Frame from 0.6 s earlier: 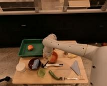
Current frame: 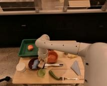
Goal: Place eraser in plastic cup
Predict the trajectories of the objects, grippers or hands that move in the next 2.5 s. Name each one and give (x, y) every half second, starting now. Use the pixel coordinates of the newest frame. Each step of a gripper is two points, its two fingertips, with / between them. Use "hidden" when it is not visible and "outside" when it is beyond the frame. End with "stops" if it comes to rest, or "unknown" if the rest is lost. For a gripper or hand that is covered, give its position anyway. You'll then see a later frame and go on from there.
tan and black eraser: (42, 64) (40, 68) (41, 72) stops
robot's right gripper: (43, 63)/(42, 63) (42, 67)/(40, 67) (42, 71)/(41, 71) (43, 72)/(40, 72) (46, 73)/(36, 71) (48, 72)/(35, 71)

